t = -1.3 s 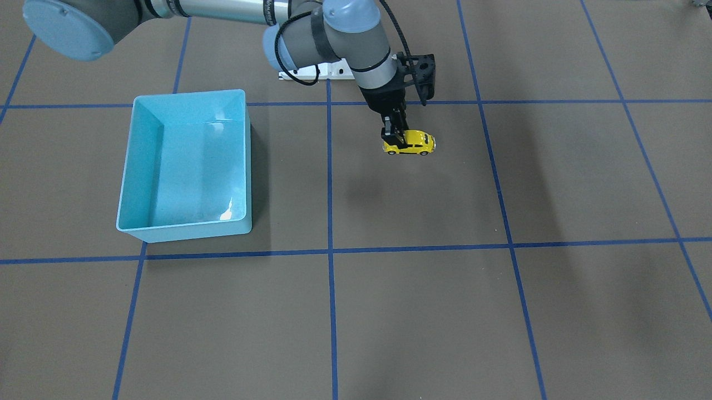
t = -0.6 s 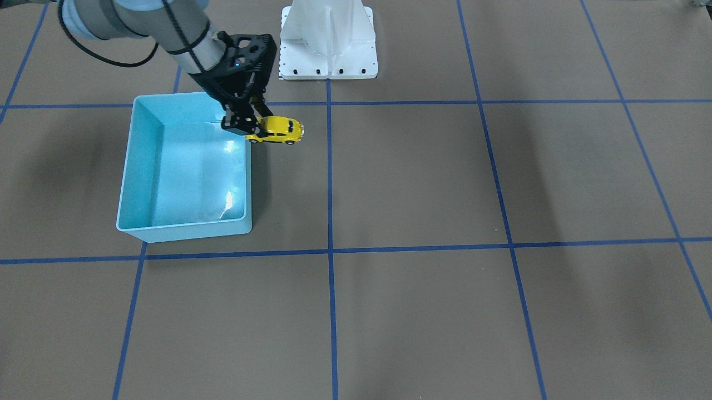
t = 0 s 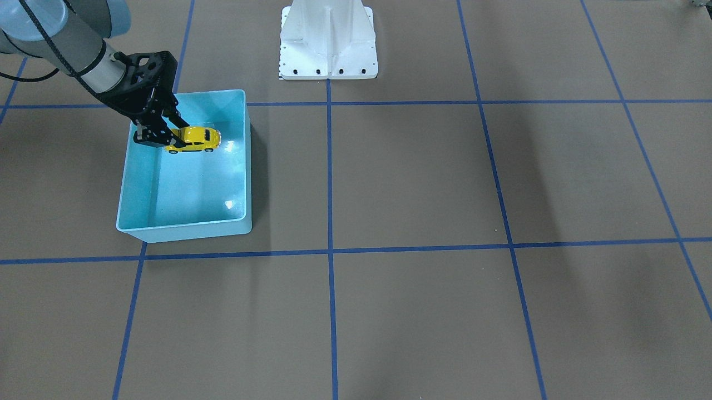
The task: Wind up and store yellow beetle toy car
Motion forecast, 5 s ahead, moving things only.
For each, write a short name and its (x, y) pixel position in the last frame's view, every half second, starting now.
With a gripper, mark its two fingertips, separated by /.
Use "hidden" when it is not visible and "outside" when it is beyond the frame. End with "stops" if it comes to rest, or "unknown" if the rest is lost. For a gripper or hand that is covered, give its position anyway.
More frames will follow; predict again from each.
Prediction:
yellow beetle toy car: (194, 139) (189, 163) (192, 170) stops
robot's right gripper: (187, 130)/(184, 146) (182, 156)/(179, 171) (192, 153)/(189, 176) (168, 138)/(160, 175) (50, 138)/(23, 176) outside outside outside outside outside outside

